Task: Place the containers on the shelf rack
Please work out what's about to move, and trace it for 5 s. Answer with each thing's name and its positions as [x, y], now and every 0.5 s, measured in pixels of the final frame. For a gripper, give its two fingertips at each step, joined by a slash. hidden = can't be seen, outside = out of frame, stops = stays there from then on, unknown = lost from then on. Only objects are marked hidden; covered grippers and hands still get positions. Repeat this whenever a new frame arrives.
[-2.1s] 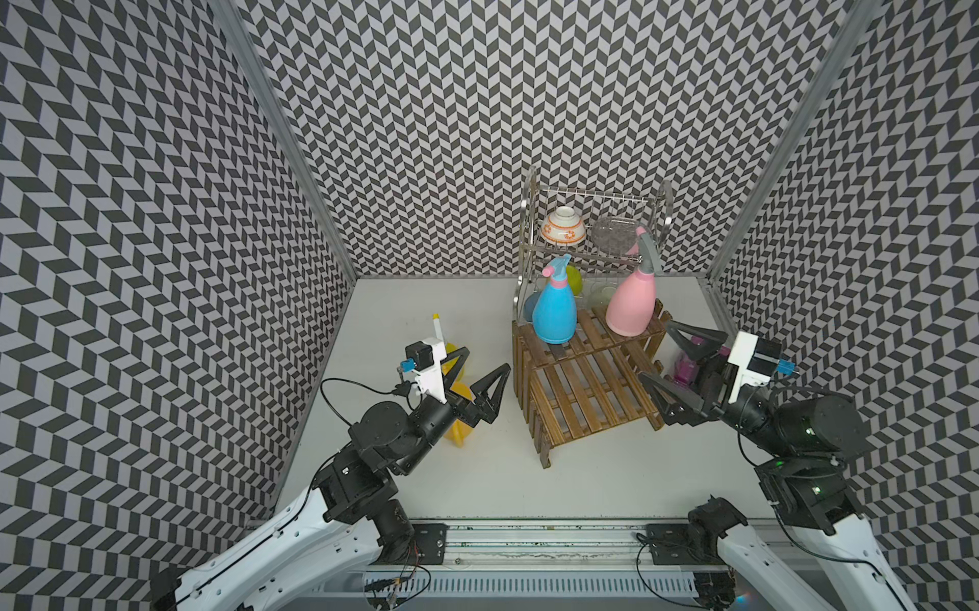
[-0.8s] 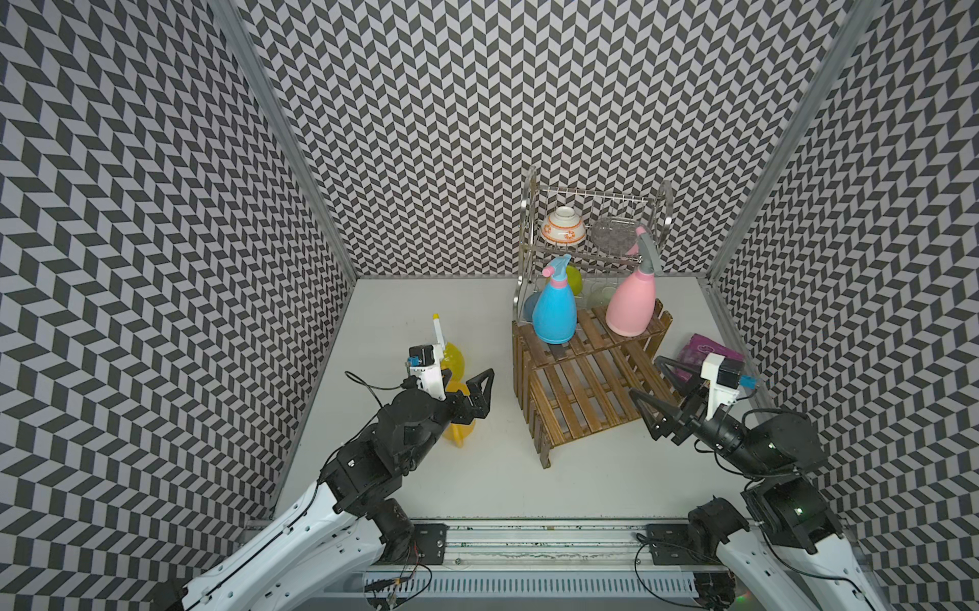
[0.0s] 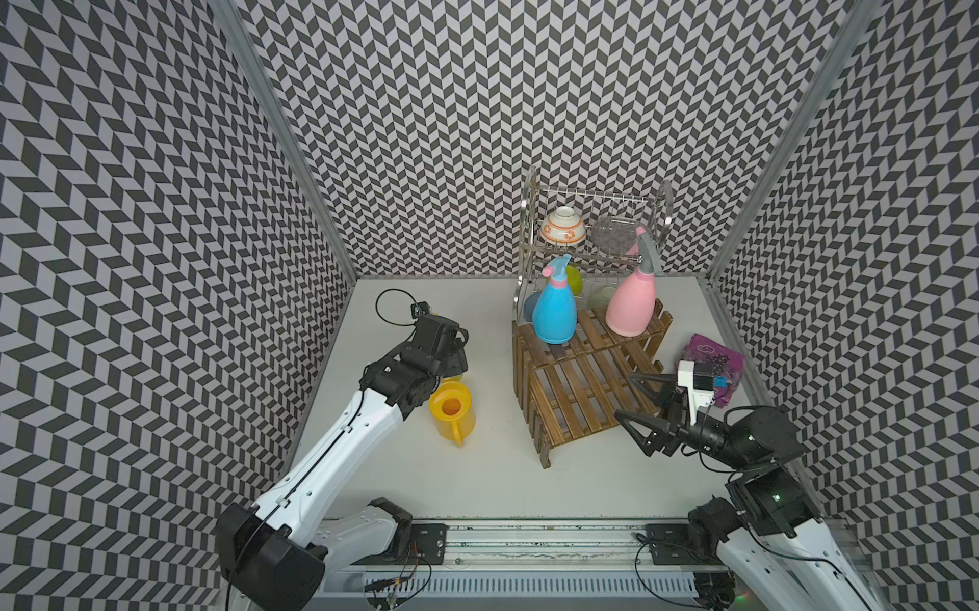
yellow spray bottle: hidden [447, 354] [445, 353] [441, 333] [453, 334] [487, 402] [506, 433] [511, 440] [531, 443] [595, 400] [633, 382]
robot's left gripper: [422, 356]/[456, 348] [426, 335]/[454, 329] [433, 330]/[440, 329] [428, 306]/[434, 306] [441, 321]/[447, 327] [474, 392]/[477, 401] [504, 412]/[505, 421] [508, 417]/[509, 426] [501, 372]/[513, 436] [472, 344]/[509, 385] [455, 346]/[492, 379]
robot's right gripper: [615, 410]/[627, 376] [613, 412]/[624, 377] [612, 413]/[624, 377] [614, 414]/[626, 377] [611, 423]/[616, 373] [572, 468]/[558, 405] [522, 436]/[521, 393] [516, 430]/[515, 417] [535, 431]/[535, 423] [625, 379]/[628, 373] [664, 360]/[669, 358]

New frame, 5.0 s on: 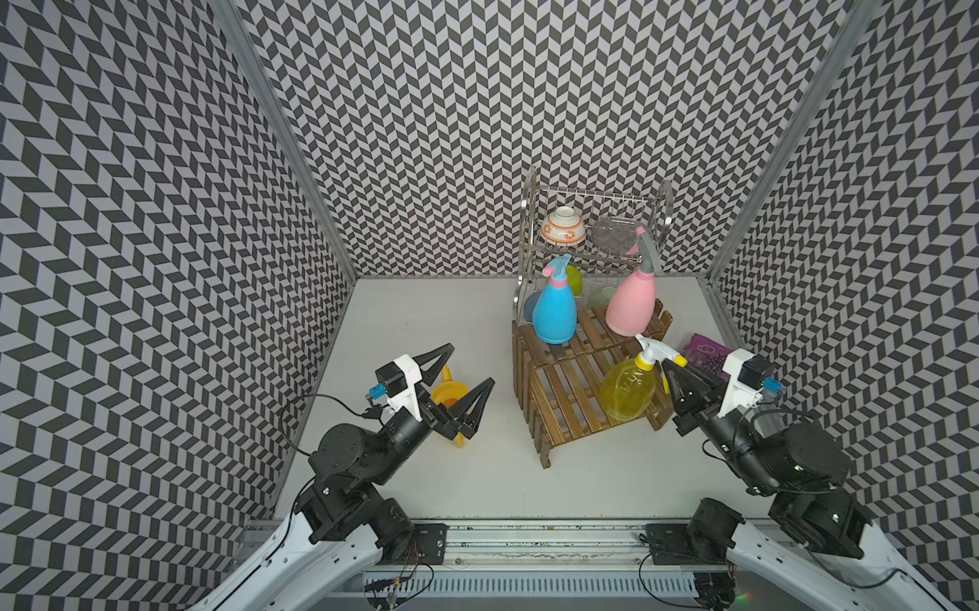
yellow watering can: [451, 409] [451, 409] [451, 409] [451, 409] [451, 409] [451, 409] [451, 409] [451, 409] [451, 409] [454, 408] [463, 392]
robot's left gripper: [455, 346]/[492, 379] [446, 351]/[484, 382] [445, 350]/[483, 381] [444, 350]/[482, 380] [439, 352]/[479, 375] [451, 360]/[493, 372] [441, 361]/[483, 362] [427, 385]/[453, 379] [425, 402]/[449, 393] [432, 409]/[449, 403] [438, 406]/[452, 402]
robot's right gripper: [664, 360]/[669, 358] [665, 357]/[671, 356] [659, 356]/[666, 355] [653, 361]/[677, 357] [667, 372]/[708, 358] [628, 387]/[662, 349] [583, 425]/[594, 363] [555, 445]/[557, 382] stops

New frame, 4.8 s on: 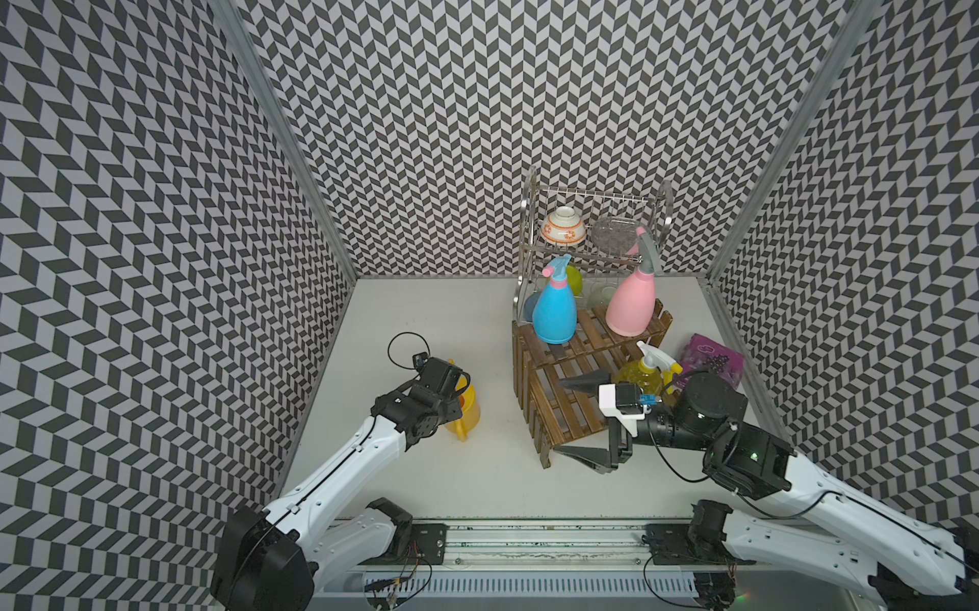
yellow watering can: [457, 405] [473, 372] [470, 360] [484, 392] [499, 404] [512, 409] [526, 412] [540, 415] [554, 419] [557, 415] [564, 411]
robot's left gripper: [435, 407]/[449, 403] [449, 385]/[462, 384] [441, 354]/[454, 361] [453, 382]/[463, 396] [463, 390]/[471, 405] [479, 390]/[486, 403] [470, 357]/[491, 400] [477, 410]/[490, 449] [493, 406]/[500, 433] [521, 421]/[524, 434] [518, 418]/[520, 425]
robot's right gripper: [554, 448]/[557, 386] [563, 445]/[569, 381] [545, 412]/[552, 368] [512, 379]/[523, 356] [500, 381]/[510, 367] [523, 370]/[529, 361] [556, 364]/[560, 359] [579, 356]/[581, 353] [579, 355]/[581, 352] [577, 352]/[579, 349] [577, 354]/[589, 338]

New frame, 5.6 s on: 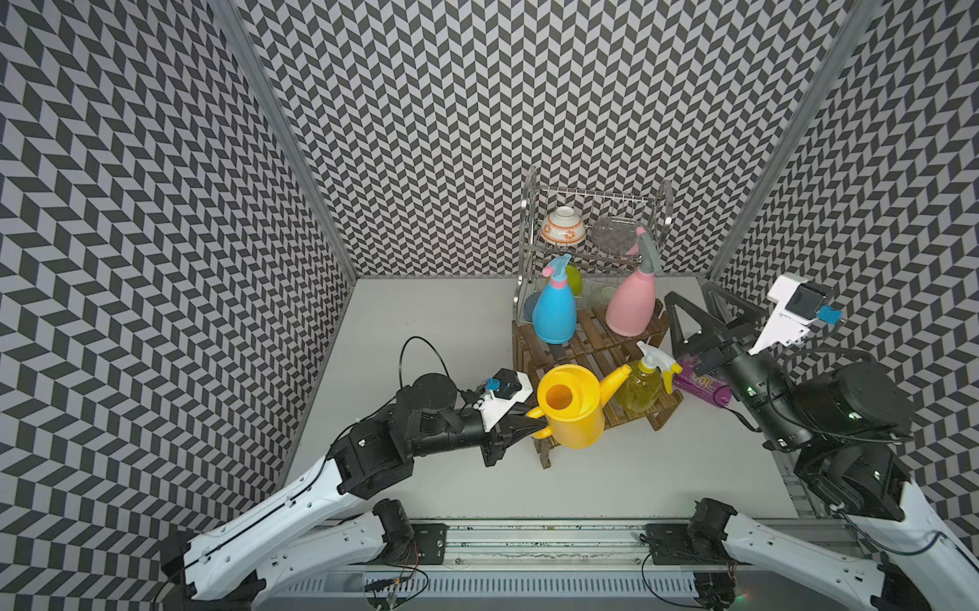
robot's left gripper: [541, 414]/[544, 422] [554, 415]/[558, 423] [555, 408]/[559, 414] [558, 408]/[562, 415] [559, 408]/[563, 414] [556, 403]/[568, 418] [534, 384]/[560, 421] [485, 349]/[527, 381] [452, 351]/[495, 375] [431, 354]/[477, 372] [417, 361]/[466, 370]
robot's right gripper: [666, 294]/[701, 286] [674, 293]/[712, 286] [673, 295]/[712, 289] [678, 297]/[715, 290] [677, 300]/[713, 293] [677, 301]/[713, 295] [669, 305]/[706, 298] [654, 296]/[695, 291] [693, 236]/[737, 240] [718, 240]/[758, 252] [692, 334]/[732, 350]

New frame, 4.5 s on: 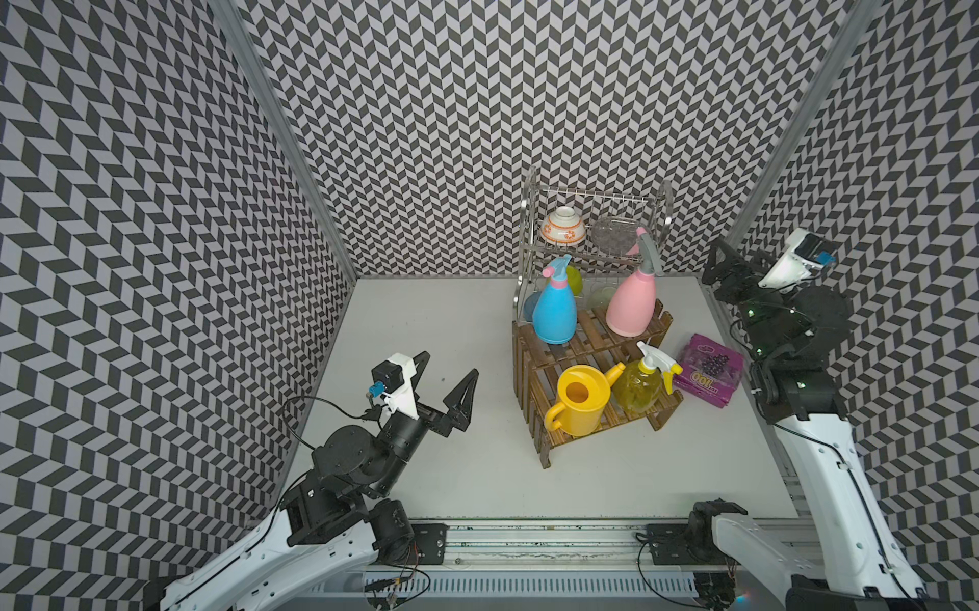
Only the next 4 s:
yellow spray bottle: [641, 380] [641, 380] [641, 380] [620, 388] [612, 391] stops
yellow watering can: [581, 400] [581, 400] [581, 400] [557, 402] [548, 403] stops
wooden shelf rack: [592, 377] [592, 377] [592, 377] [575, 379] stops
blue spray bottle: [555, 305] [555, 305] [555, 305] [537, 307] stops
pink spray bottle: [633, 292] [633, 292] [633, 292] [617, 297] stops
robot's left gripper: [431, 354]/[477, 372] [417, 361]/[466, 370] [382, 357]/[427, 349] [368, 362]/[413, 351] [366, 368]/[408, 356] [381, 365]/[420, 358] [391, 354]/[430, 351] [393, 365]/[434, 363] [391, 375]/[432, 372]
robot's right gripper: [718, 240]/[758, 252] [692, 334]/[732, 350] [679, 352]/[718, 363] [649, 356]/[682, 353] [641, 353]/[680, 349] stops

